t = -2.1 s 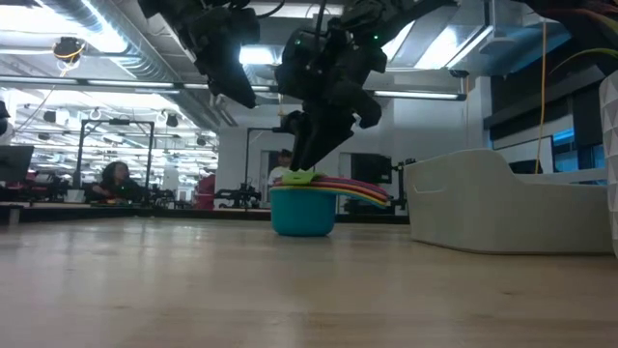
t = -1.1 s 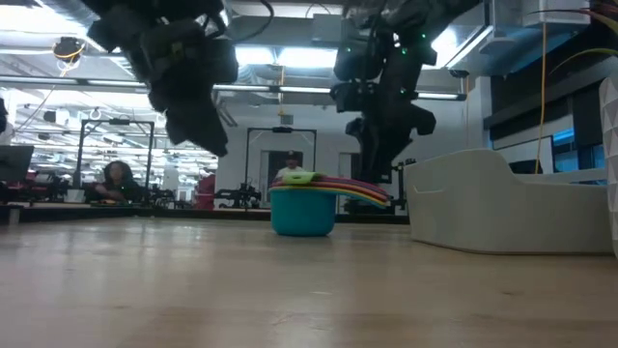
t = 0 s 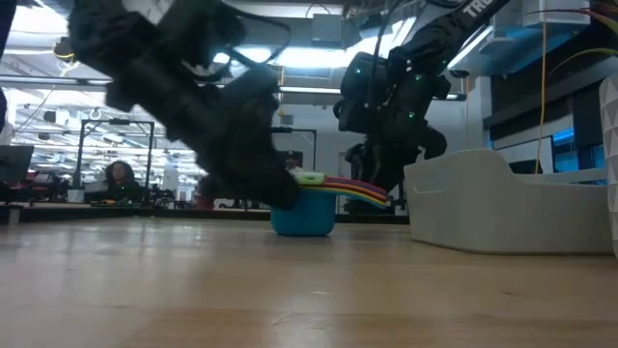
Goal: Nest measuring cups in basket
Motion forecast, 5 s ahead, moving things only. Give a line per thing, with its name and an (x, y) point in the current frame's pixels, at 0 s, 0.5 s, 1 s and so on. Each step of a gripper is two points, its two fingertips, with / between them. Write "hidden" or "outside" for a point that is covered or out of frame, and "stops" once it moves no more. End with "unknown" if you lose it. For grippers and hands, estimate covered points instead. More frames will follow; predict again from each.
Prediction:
small lime green measuring cup: (307, 181) (322, 181) stops
robot's left gripper: (289, 204)/(296, 196) (349, 189)/(358, 179) (349, 187)/(358, 178) (351, 185)/(360, 176) stops
robot's right gripper: (369, 204)/(360, 205) (369, 202)/(357, 203) (366, 188)/(356, 190) (361, 157)/(352, 162) (353, 154)/(345, 159) (351, 153)/(343, 158) (354, 161)/(342, 164) (368, 164)/(357, 166) (410, 71)/(396, 103) (408, 52)/(394, 93) (392, 68)/(379, 114)

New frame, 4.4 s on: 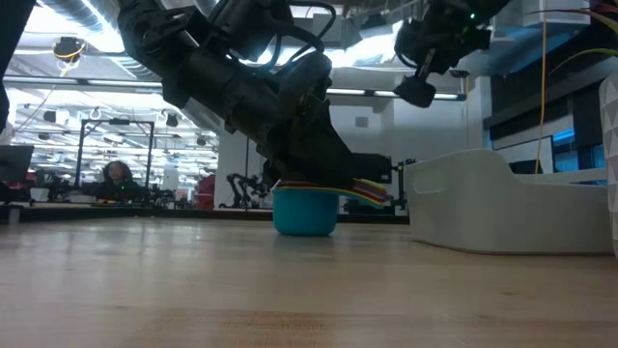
stack of colorful measuring cups: (319, 203) (319, 203) (319, 203) (319, 203) (319, 203) (319, 203) (311, 202) (306, 202) stops
small lime green measuring cup: (323, 181) (323, 181) (323, 181) (323, 181) (323, 181) (323, 181) (316, 181) (311, 181) stops
robot's left gripper: (354, 183)/(361, 175) (354, 183)/(361, 175) (341, 133)/(345, 125) (298, 76)/(298, 67) (285, 41)/(281, 28) stops
robot's right gripper: (409, 49)/(395, 90) (394, 65)/(382, 111) (378, 90)/(365, 140) (370, 109)/(356, 160) (364, 135)/(351, 186) (364, 150)/(351, 209) (348, 152)/(334, 211) (340, 156)/(329, 215) (340, 163)/(330, 222) (337, 163)/(331, 223) (337, 159)/(332, 223)

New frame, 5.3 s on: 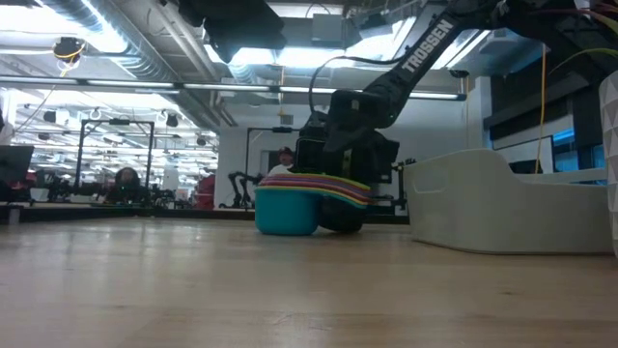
stack of colorful measuring cups: (299, 202) (297, 202) (295, 202) (294, 201) (293, 201) (293, 199) (293, 198) (294, 195) (295, 174) (301, 134) (320, 76)
small lime green measuring cup: (304, 181) (302, 181) (301, 179) (299, 178) (299, 177) (297, 175) (295, 174) (295, 170) (301, 148) (305, 110) (325, 54)
robot's right gripper: (330, 155)/(323, 219) (330, 155)/(321, 220) (328, 163)/(322, 213) (327, 170)/(323, 207) (327, 170)/(322, 207) (327, 171)/(323, 206) (326, 178)/(323, 200) (330, 165)/(325, 187) (335, 138)/(329, 161) (337, 109)/(330, 131) (353, 42)/(344, 62)

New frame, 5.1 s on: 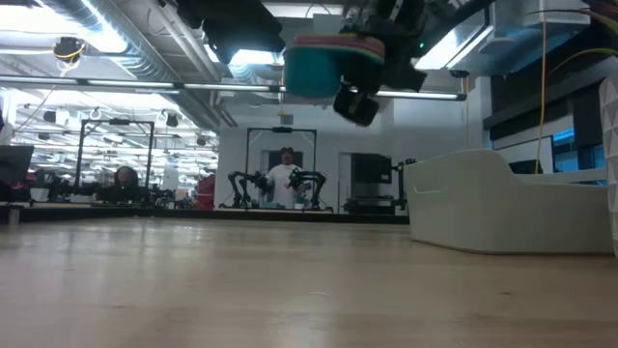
stack of colorful measuring cups: (324, 64) (355, 36) (393, 14) (423, 9) (466, 39) (499, 64) (496, 73) (491, 79) (498, 108) (494, 136) (494, 168)
small lime green measuring cup: (329, 42) (360, 13) hidden hidden (470, 10) (502, 34) (501, 43) (496, 50) (502, 80) (497, 109) (498, 143)
robot's right gripper: (357, 32)/(349, 52) outside/(383, 19) outside outside outside/(514, 9) (575, 3)/(564, 33) (576, 23)/(561, 53) (573, 28)/(557, 58) (584, 60)/(572, 90) (560, 93)/(550, 122) (561, 125)/(556, 154)

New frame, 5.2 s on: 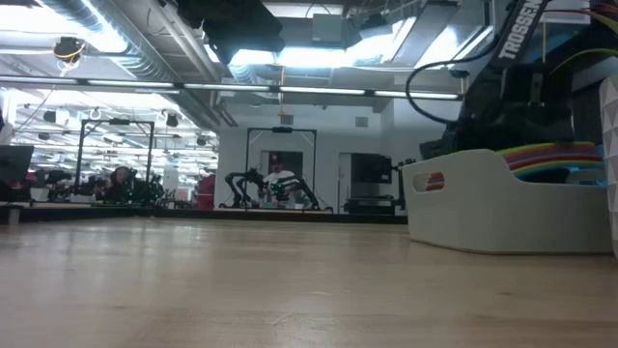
robot's right gripper: (564, 137)/(561, 166) (565, 141)/(563, 171) (565, 144)/(563, 174) (579, 150)/(576, 180) (580, 150)/(578, 180) (580, 149)/(577, 179) (577, 150)/(574, 180) (574, 145)/(571, 175) (574, 126)/(569, 188) (563, 153)/(555, 210) (553, 148)/(546, 202)

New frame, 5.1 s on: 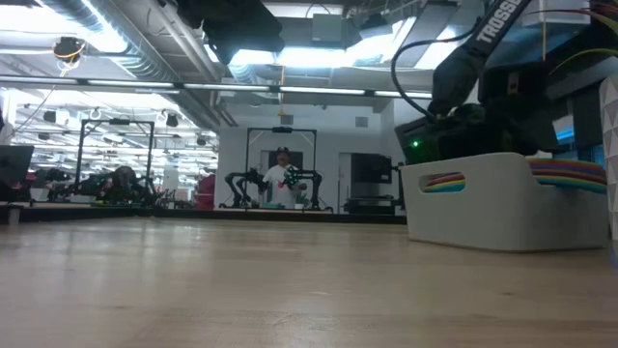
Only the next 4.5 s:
robot's left gripper: (283, 45)/(280, 32) (283, 45)/(280, 32) (283, 45)/(280, 32) (283, 45)/(280, 32) (283, 45)/(280, 32) (286, 46)/(283, 35) outside outside outside (158, 31)/(149, 24)
robot's right gripper: (552, 149)/(544, 201) (559, 143)/(546, 190) (561, 83)/(536, 134) outside/(503, 38) outside outside outside outside outside (502, 25)/(493, 33)

